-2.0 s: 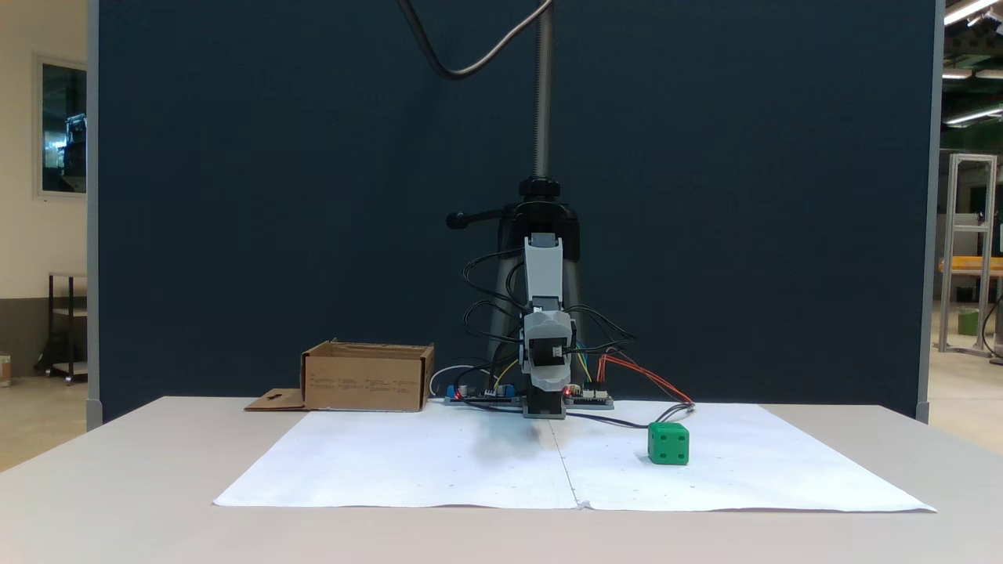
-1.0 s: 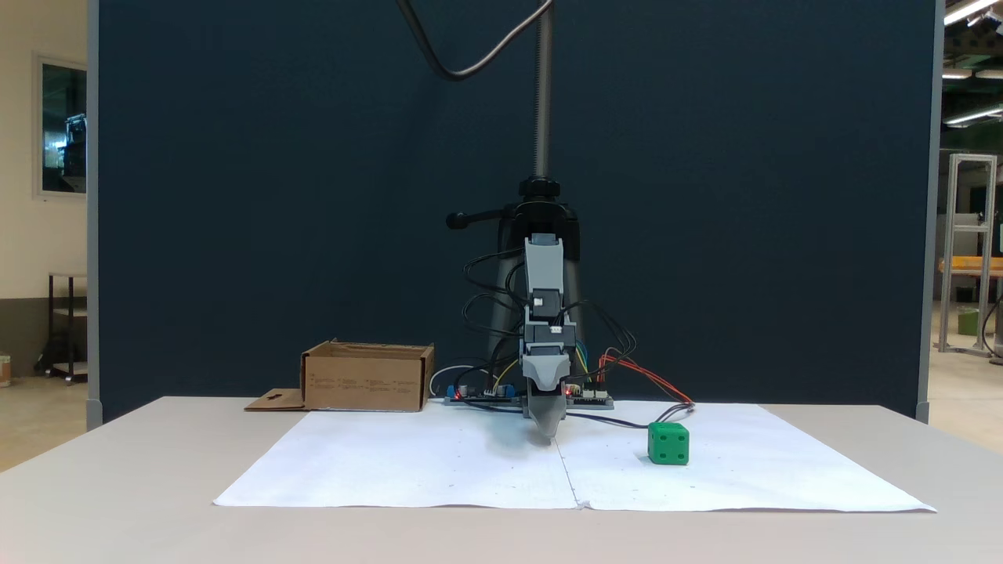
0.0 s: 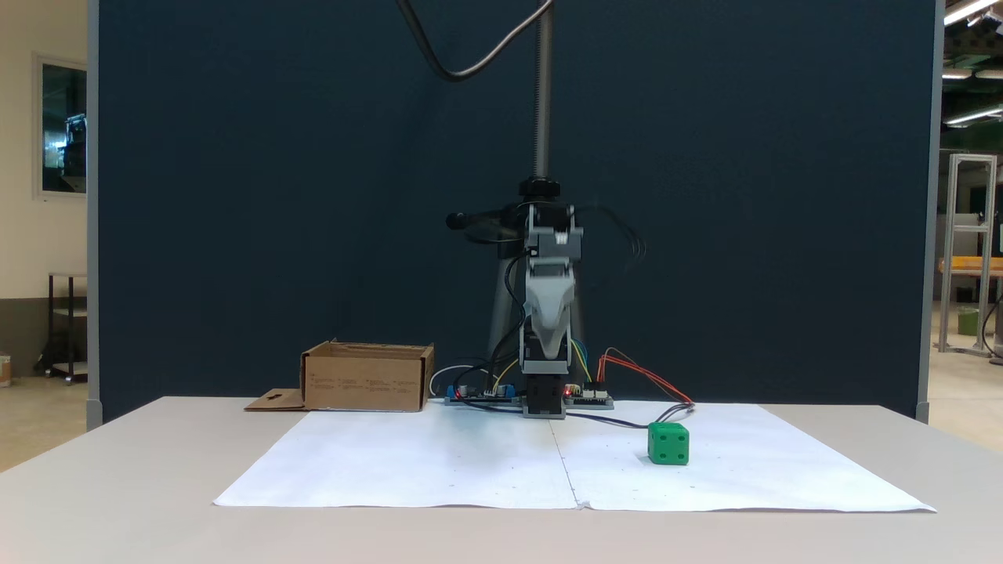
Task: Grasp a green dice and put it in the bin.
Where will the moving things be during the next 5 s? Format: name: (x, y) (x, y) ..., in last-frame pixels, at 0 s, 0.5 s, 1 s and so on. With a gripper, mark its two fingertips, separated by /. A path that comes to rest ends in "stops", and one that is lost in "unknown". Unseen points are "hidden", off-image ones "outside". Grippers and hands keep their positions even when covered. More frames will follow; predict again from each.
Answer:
grey robot gripper: (552, 354)/(552, 354) (570, 320)/(569, 323) (622, 321)/(611, 335) (659, 334)/(641, 347) (668, 356)/(650, 364) (670, 379)/(653, 382) (672, 403)/(657, 399) (673, 406)/(658, 403) (673, 415)/(659, 410) (672, 428)/(659, 421) (673, 446)/(659, 436)

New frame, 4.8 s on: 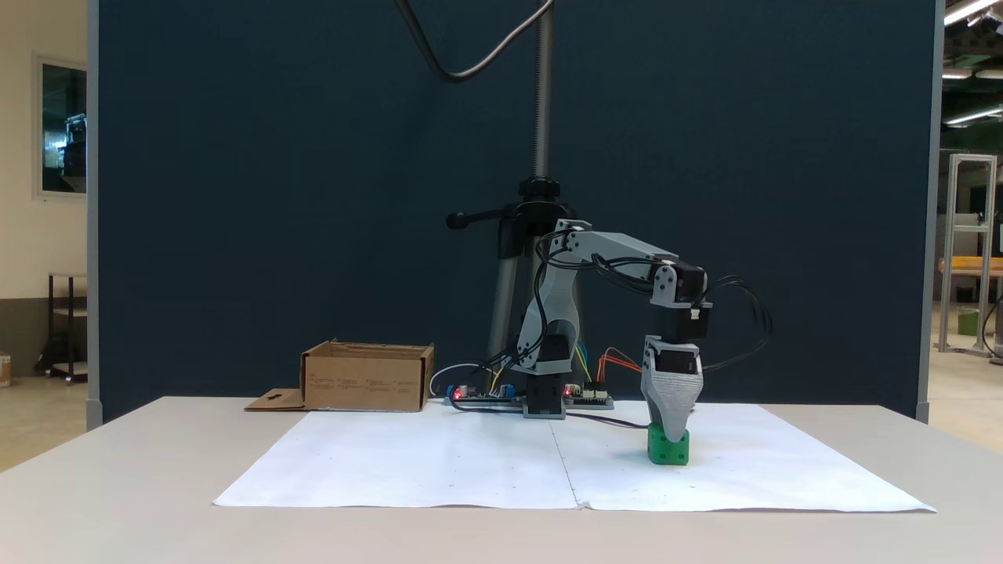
green dice: (668, 443) (668, 443) (668, 443) (668, 443) (668, 443) (666, 359) (644, 354) (554, 344) (463, 333) (373, 323) (371, 321)
grey robot gripper: (674, 440)/(660, 431) (671, 454)/(658, 443) (671, 465)/(658, 451) (669, 467)/(663, 453) (669, 465)/(664, 453) (668, 376)/(660, 373) (643, 371)/(639, 368) (546, 357)/(555, 358) (449, 342)/(471, 347) (353, 327)/(387, 337) (344, 318)/(384, 333)

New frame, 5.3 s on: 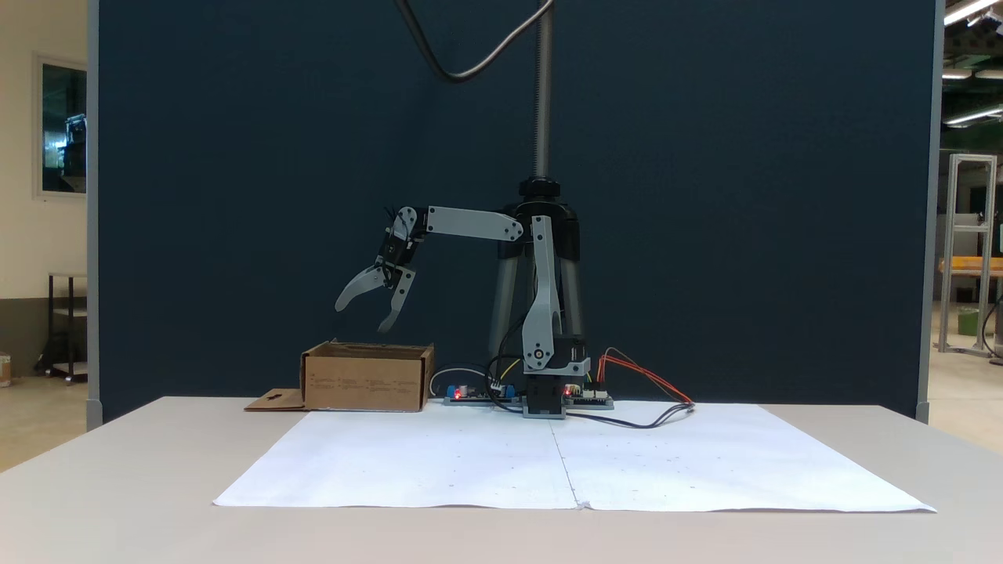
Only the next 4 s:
grey robot gripper: (337, 309)/(381, 331) (356, 269)/(398, 298) (441, 284)/(464, 317) (527, 298)/(531, 336) (576, 361)/(571, 386) (559, 411)/(559, 411) (544, 416)/(544, 417) (542, 364)/(542, 369) (541, 276)/(541, 285)

